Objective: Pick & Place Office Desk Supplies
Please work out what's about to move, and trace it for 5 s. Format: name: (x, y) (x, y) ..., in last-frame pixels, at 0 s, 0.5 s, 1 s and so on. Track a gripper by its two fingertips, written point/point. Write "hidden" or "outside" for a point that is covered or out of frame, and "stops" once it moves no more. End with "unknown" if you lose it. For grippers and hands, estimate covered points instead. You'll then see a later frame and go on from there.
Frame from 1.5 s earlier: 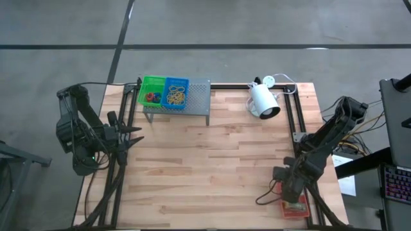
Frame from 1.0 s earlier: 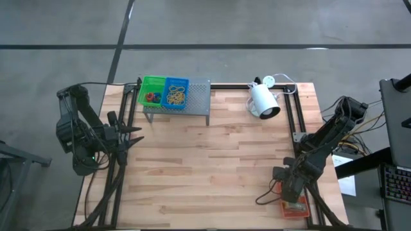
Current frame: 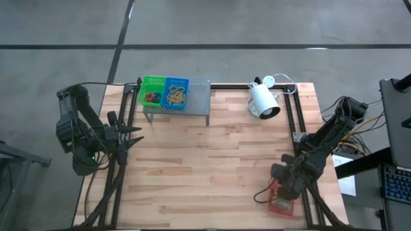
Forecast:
orange basket with small boxes: (283, 198) (268, 190) (254, 182) (252, 181) (249, 172) (246, 159) (241, 144) (236, 130) (232, 120) (229, 114) (226, 108)
robot's right gripper: (277, 180)/(277, 180) (266, 172)/(266, 172) (255, 165)/(255, 165) (250, 163)/(251, 162) (247, 157)/(247, 157) (246, 144)/(246, 143) (244, 134)/(244, 134) (231, 117)/(231, 117) (221, 100)/(221, 100) (216, 94)/(216, 94) (219, 96)/(219, 96)

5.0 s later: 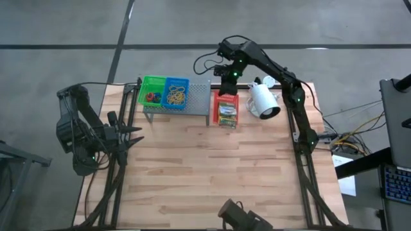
orange basket with small boxes: (226, 108) (226, 112) (225, 117) (225, 121) (225, 121) (224, 120) (222, 119) (220, 118) (218, 116) stops
robot's left gripper: (143, 128)/(145, 136) (143, 128)/(145, 136) (143, 128)/(145, 137) (142, 125)/(145, 133) (159, 112)/(163, 116) (171, 99)/(175, 100) (188, 107)/(192, 109) (193, 108)/(197, 109) (200, 112)/(204, 114) (193, 109)/(197, 110) (196, 110)/(200, 112)
robot's right gripper: (219, 96)/(219, 96) (219, 96)/(219, 96) (218, 101)/(218, 101) (215, 107)/(215, 107) (215, 107)/(215, 107) (215, 107)/(215, 107) (214, 106)/(214, 106) (212, 105)/(212, 105) (208, 103)/(208, 102) stops

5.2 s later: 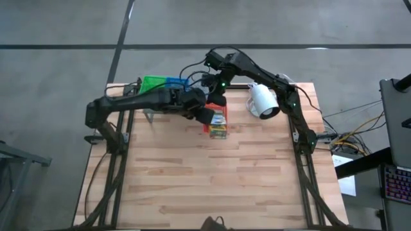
orange basket with small boxes: (216, 118) (215, 119) (215, 119) (214, 120) (213, 120) (212, 120) (212, 120) (210, 119) (209, 119) (209, 120) (208, 122)

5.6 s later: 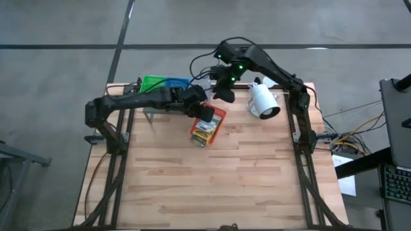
orange basket with small boxes: (208, 124) (203, 113) (199, 102) (198, 96) stops
robot's left gripper: (203, 113)/(204, 113) (195, 101)/(195, 101) (190, 92)/(190, 92) (187, 87)/(188, 87) (190, 86)/(191, 86) (196, 90)/(196, 90) (192, 88)/(192, 88) (192, 90)/(193, 90) stops
robot's right gripper: (214, 98)/(214, 93) (217, 102)/(216, 97) (231, 106)/(226, 103) (244, 106)/(239, 102) (243, 110)/(238, 106) (243, 112)/(239, 108) (244, 115)/(240, 111) stops

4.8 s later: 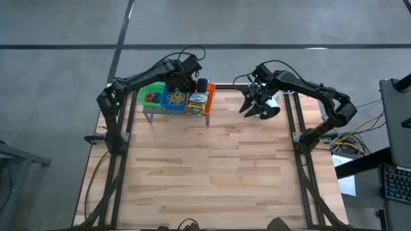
robot's left gripper: (192, 91)/(193, 91) (190, 91)/(190, 91) (189, 91)/(192, 91) (189, 88)/(193, 88) (187, 80)/(191, 79) (198, 78)/(201, 81) (210, 98)/(213, 104) (191, 116)/(192, 123) (171, 123)/(172, 130) (162, 124)/(163, 132) (160, 122)/(162, 129)

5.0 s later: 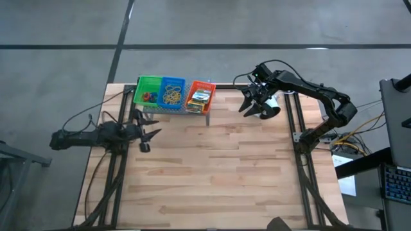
robot's right gripper: (243, 116)/(239, 112) (243, 116)/(239, 112) (243, 116)/(239, 112) (245, 136)/(239, 133) (213, 147)/(210, 140) (239, 163)/(235, 156) (260, 159)/(256, 151) (264, 159)/(260, 152) (266, 159)/(262, 151) (276, 166)/(271, 159) (275, 167)/(270, 160)

